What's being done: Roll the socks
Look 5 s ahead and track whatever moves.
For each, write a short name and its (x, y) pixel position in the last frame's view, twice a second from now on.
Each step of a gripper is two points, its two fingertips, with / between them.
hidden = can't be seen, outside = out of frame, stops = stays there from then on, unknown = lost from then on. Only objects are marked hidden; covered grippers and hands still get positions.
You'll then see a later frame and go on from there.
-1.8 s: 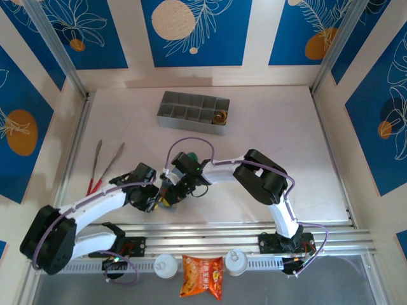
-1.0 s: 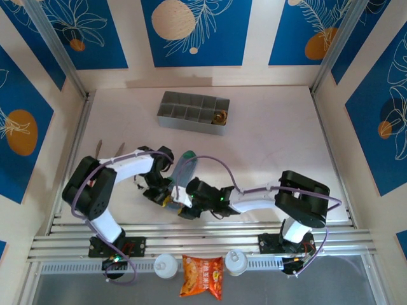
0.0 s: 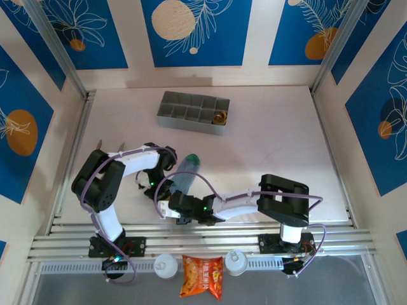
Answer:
blue socks with green toes: (181, 180) (182, 182) (184, 184) (186, 185) (189, 185) (192, 186) (191, 185) (190, 184) stops
robot's left gripper: (164, 207)/(164, 206) (157, 202)/(167, 190) (159, 199)/(166, 188) (164, 204)/(170, 195) (170, 203)/(170, 202) (174, 207)/(175, 207) (174, 207)/(175, 207) (171, 209)/(174, 204) (162, 203)/(173, 185) (163, 199)/(169, 190) (166, 202)/(174, 191)
robot's right gripper: (175, 208)/(175, 205) (175, 206)/(175, 206) (176, 206)/(176, 205) (179, 203)/(179, 203) (181, 205)/(182, 204) (190, 216)/(193, 205) (187, 211)/(189, 201) (187, 205)/(187, 205) (182, 204)/(182, 204) (182, 202)/(182, 202) (184, 201)/(184, 201)

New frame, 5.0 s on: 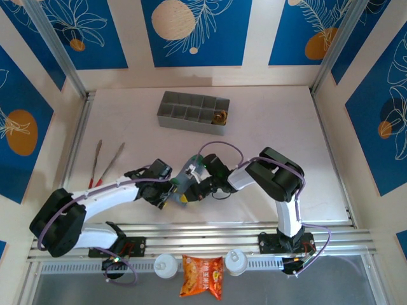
robot's left gripper: (166, 202)/(174, 191) (168, 200)/(174, 188) (174, 200)/(176, 197) (180, 203)/(181, 202) (183, 203)/(183, 202) (183, 203)/(184, 202) (180, 201)/(181, 200) (167, 206)/(175, 191) (164, 194)/(172, 179) (167, 192)/(173, 185) (170, 198)/(177, 190)
robot's right gripper: (184, 201)/(184, 201) (184, 201)/(184, 201) (184, 201)/(184, 201) (190, 204)/(193, 199) (194, 209)/(197, 197) (190, 206)/(191, 197) (187, 200)/(187, 200) (181, 201)/(182, 201) (180, 199)/(180, 199) (183, 197)/(183, 197) (184, 197)/(184, 197)

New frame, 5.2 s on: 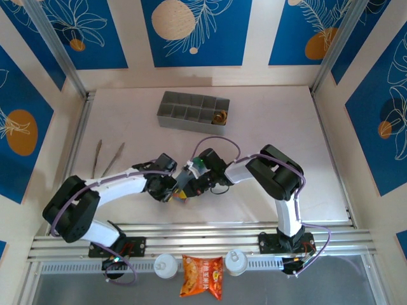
robot's left gripper: (172, 197)/(175, 193) (175, 200)/(176, 199) (176, 200)/(177, 199) (176, 200)/(177, 198) (173, 201)/(178, 196) (168, 195)/(180, 176) (162, 191)/(171, 177) (166, 194)/(174, 182) (170, 194)/(176, 188) (174, 196)/(175, 194) (176, 197)/(178, 196)
robot's right gripper: (184, 197)/(184, 197) (192, 207)/(196, 199) (189, 209)/(192, 197) (184, 206)/(186, 196) (185, 200)/(185, 199) (180, 200)/(181, 199) (180, 198)/(180, 197) (181, 195)/(182, 195) (183, 194)/(183, 194) (183, 198)/(186, 195) (192, 205)/(196, 195)

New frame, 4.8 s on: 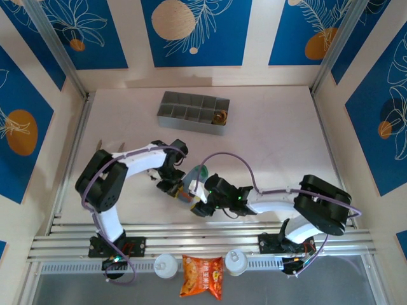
blue socks with green toes: (193, 184) (191, 182) (190, 181) (187, 182) (183, 183) (180, 184) (182, 184) (185, 183) (188, 184) (189, 182) (187, 181)
robot's left gripper: (176, 198)/(177, 196) (176, 198)/(177, 197) (175, 198)/(176, 196) (167, 203)/(178, 189) (165, 190)/(177, 172) (161, 191)/(171, 180) (166, 192)/(176, 182) (173, 190)/(173, 190) (176, 195)/(178, 194) stops
robot's right gripper: (192, 207)/(196, 197) (185, 202)/(189, 192) (184, 198)/(185, 196) (184, 198)/(185, 197) (179, 197)/(180, 196) (179, 195)/(180, 194) (180, 193)/(181, 193) (181, 193)/(181, 193) (196, 201)/(200, 194) (185, 199)/(189, 189) (183, 194)/(184, 191)

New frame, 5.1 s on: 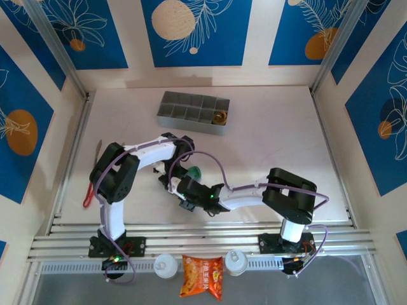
blue socks with green toes: (186, 181) (184, 183) (182, 183) (182, 183) (185, 182) (185, 186) (185, 190) (184, 192) (183, 193) stops
robot's left gripper: (175, 194)/(177, 193) (171, 197)/(180, 188) (167, 192)/(182, 175) (164, 186)/(176, 174) (169, 186)/(179, 177) (173, 188)/(179, 183) (168, 190)/(170, 188) (172, 198)/(174, 197) stops
robot's right gripper: (183, 193)/(183, 192) (184, 195)/(184, 194) (182, 194)/(183, 193) (183, 193)/(183, 192) (183, 192)/(184, 191) (184, 191)/(184, 191) (177, 193)/(177, 192) (192, 207)/(196, 198) (183, 203)/(188, 192) (180, 206)/(184, 196) (182, 202)/(183, 201)

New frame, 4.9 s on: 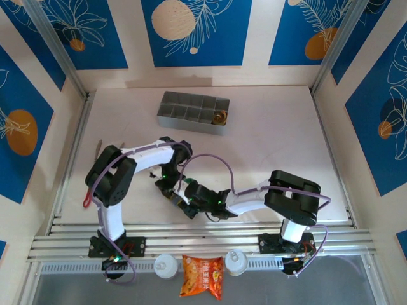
robot's left gripper: (170, 200)/(173, 198) (164, 201)/(179, 187) (163, 186)/(174, 175) (169, 194)/(176, 188) (172, 195)/(182, 189) (170, 198)/(180, 193) (171, 196)/(173, 195) (174, 196)/(176, 194) (177, 196)/(179, 194) stops
robot's right gripper: (182, 201)/(182, 201) (183, 203)/(185, 202) (182, 202)/(183, 202) (182, 202)/(183, 201) (181, 202)/(182, 201) (179, 201)/(180, 201) (177, 200)/(178, 199) (186, 198)/(189, 188) (195, 199)/(201, 192) (195, 195)/(203, 195) (185, 193)/(191, 196)

